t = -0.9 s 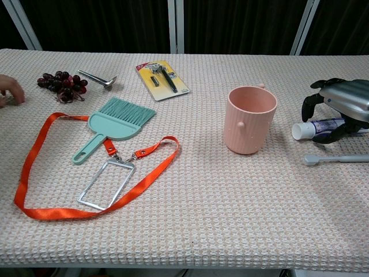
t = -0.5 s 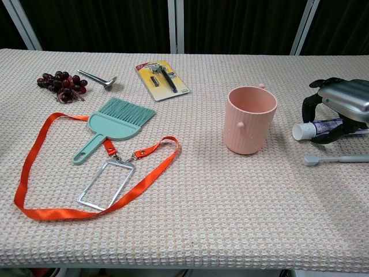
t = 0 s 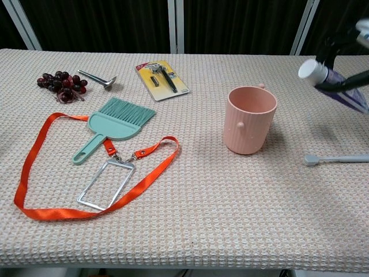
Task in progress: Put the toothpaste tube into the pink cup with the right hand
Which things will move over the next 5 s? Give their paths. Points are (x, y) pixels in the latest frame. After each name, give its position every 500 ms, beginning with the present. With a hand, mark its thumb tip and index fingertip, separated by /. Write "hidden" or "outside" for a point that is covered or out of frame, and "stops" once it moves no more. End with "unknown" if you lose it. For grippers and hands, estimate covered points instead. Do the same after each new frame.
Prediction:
purple toothpaste tube with white cap: (334, 86) (271, 32) (259, 67) (247, 97) (240, 101) stops
right robot hand: (316, 87)/(319, 63) (270, 3)/(277, 0) (255, 48)/(262, 39) (242, 86)/(250, 70) (242, 96)/(243, 69) (263, 89)/(263, 48) (322, 119)/(312, 75) (362, 159)/(346, 127) (349, 163)/(341, 147) (347, 160)/(344, 152) (346, 161)/(346, 152)

